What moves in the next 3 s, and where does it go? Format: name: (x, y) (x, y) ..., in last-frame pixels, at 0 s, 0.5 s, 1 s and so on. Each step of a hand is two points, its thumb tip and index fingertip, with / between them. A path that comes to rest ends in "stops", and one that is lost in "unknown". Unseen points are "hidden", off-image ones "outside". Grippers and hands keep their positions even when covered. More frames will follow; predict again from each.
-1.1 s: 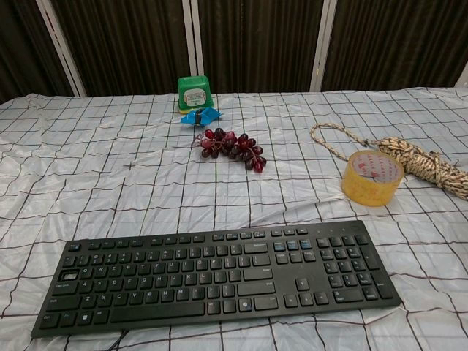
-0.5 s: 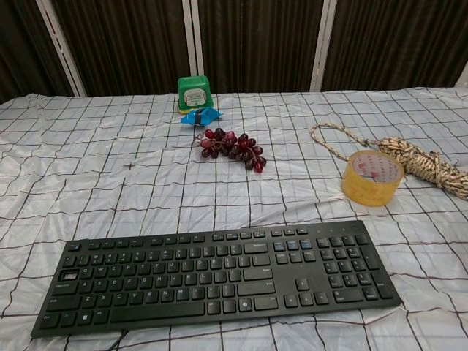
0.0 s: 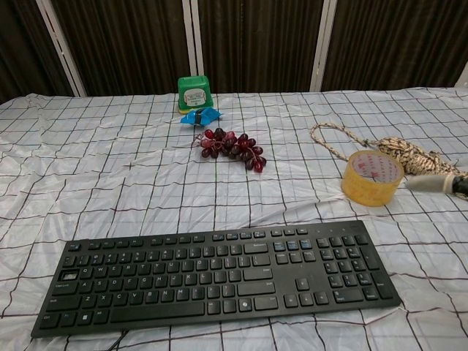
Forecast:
robot hand: (467, 249)/(407, 184) (445, 344)/(371, 274) (429, 350)/(363, 288) (435, 339)/(376, 282) (441, 342)/(381, 283) (438, 304)/(384, 248) outside

